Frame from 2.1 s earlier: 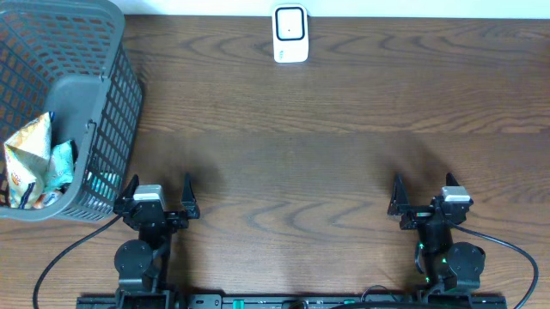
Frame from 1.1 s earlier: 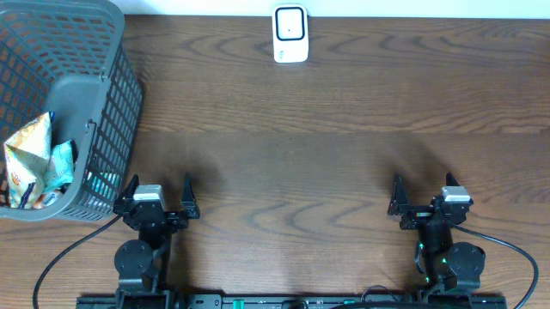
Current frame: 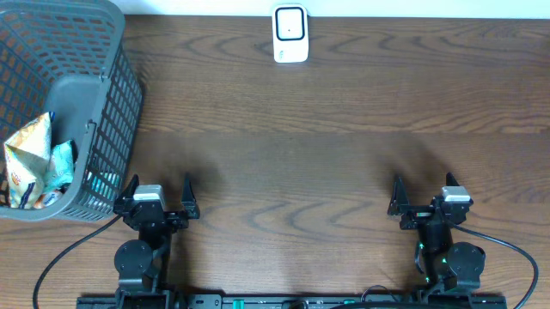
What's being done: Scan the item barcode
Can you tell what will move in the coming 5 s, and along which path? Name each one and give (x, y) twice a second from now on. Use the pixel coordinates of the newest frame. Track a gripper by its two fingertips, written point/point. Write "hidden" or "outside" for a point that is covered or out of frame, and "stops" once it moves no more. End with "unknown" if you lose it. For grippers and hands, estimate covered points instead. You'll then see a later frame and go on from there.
robot's left gripper: (139, 176)/(186, 175) (139, 176)/(186, 175) (139, 176)/(186, 175) (139, 176)/(186, 175) (139, 176)/(186, 175) (141, 176)/(187, 175) (169, 162)/(198, 187) (116, 105)/(172, 113) (18, 36)/(78, 16) outside/(26, 88) outside/(45, 134)

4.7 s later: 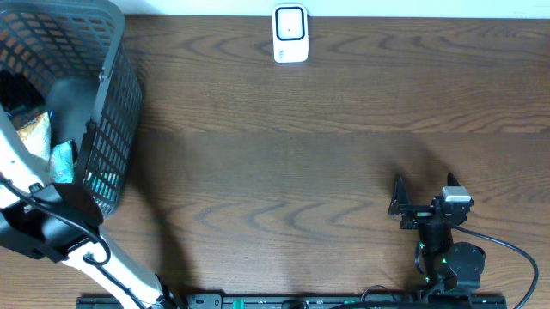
yellow and white snack bag: (27, 159) (27, 159) (27, 159) (30, 157) (35, 155) (40, 152) (40, 151) (40, 151) (40, 151) (42, 149) (22, 134)
teal wipes pouch: (59, 165) (59, 165) (59, 165) (61, 163) (64, 162) (64, 161) (64, 161) (64, 161) (64, 161) (67, 158) (68, 157)
robot's left gripper: outside/(28, 113) outside/(47, 141) (6, 171)/(52, 151) (15, 165)/(48, 147) (22, 169)/(44, 158) (34, 168)/(36, 168) outside/(16, 94) (5, 157)/(47, 137) (14, 161)/(53, 146) (38, 155)/(42, 154) (8, 125)/(9, 124)

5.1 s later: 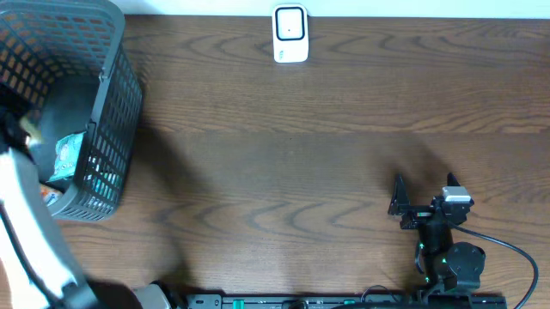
yellow and white snack bag: (17, 130) (50, 41) (194, 71) (314, 103) (325, 118) stops
robot's left gripper: outside (38, 19)/(39, 17) (237, 31)/(239, 30) (297, 95)/(315, 92) (291, 70)/(307, 70) (215, 51)/(240, 48) (5, 83)/(47, 45) (29, 164)/(47, 120) (60, 181)/(68, 140) (67, 183)/(73, 143) (65, 168)/(70, 150)

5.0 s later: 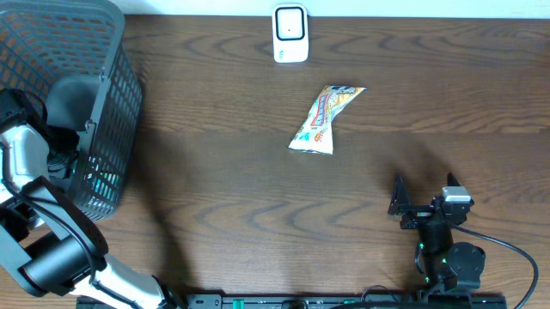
teal wipes pouch: hidden (70, 152) (42, 114) (81, 93) (178, 98) (275, 104) (288, 114) (283, 122) stops
robot's left gripper: (65, 168)/(70, 150) (66, 163)/(70, 155) (50, 147)/(51, 145) (23, 72)/(25, 70) (200, 59)/(202, 59) (271, 103)/(273, 102) (252, 102)/(279, 97) (75, 59)/(108, 38) outside/(20, 122) (19, 194)/(46, 172) (25, 194)/(50, 176)

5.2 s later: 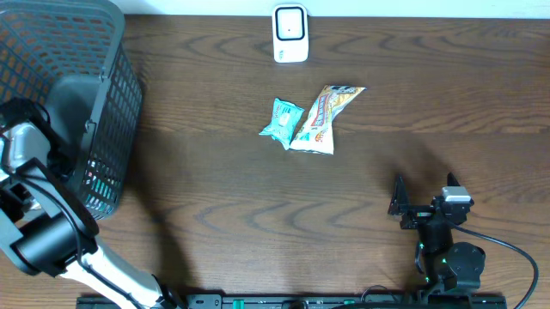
small orange packet: (40, 196) (40, 196) hidden (89, 35) hidden (253, 108) stops
robot's left gripper: (34, 196)/(50, 184) (40, 198)/(42, 197) outside (179, 41)/(181, 41) (247, 89)/(249, 89) (233, 84)/(259, 88) (53, 48)/(93, 28) (6, 157)/(27, 123) (69, 185)/(87, 154) (80, 196)/(98, 166) (87, 199)/(103, 172)

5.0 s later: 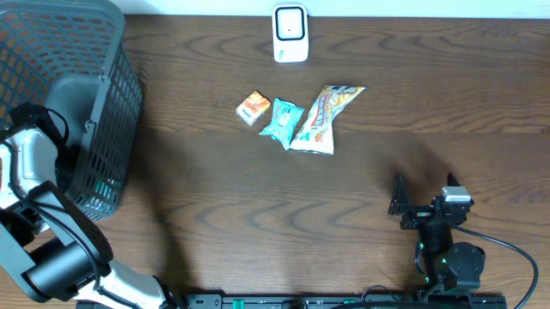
small green and white packet: (98, 187) (98, 187) (98, 187) (98, 187) (98, 189) (96, 191) (85, 168) (53, 101) (107, 50) (236, 72) (253, 111)
robot's left gripper: (87, 199)/(103, 172) (96, 185)/(97, 184) (66, 164)/(66, 163) (57, 193)/(80, 155) (78, 209)/(101, 172) (94, 208)/(107, 186) (86, 190)/(93, 179) outside/(1, 99) (109, 39)/(119, 30) (234, 70)/(247, 68) (240, 102)/(273, 100)

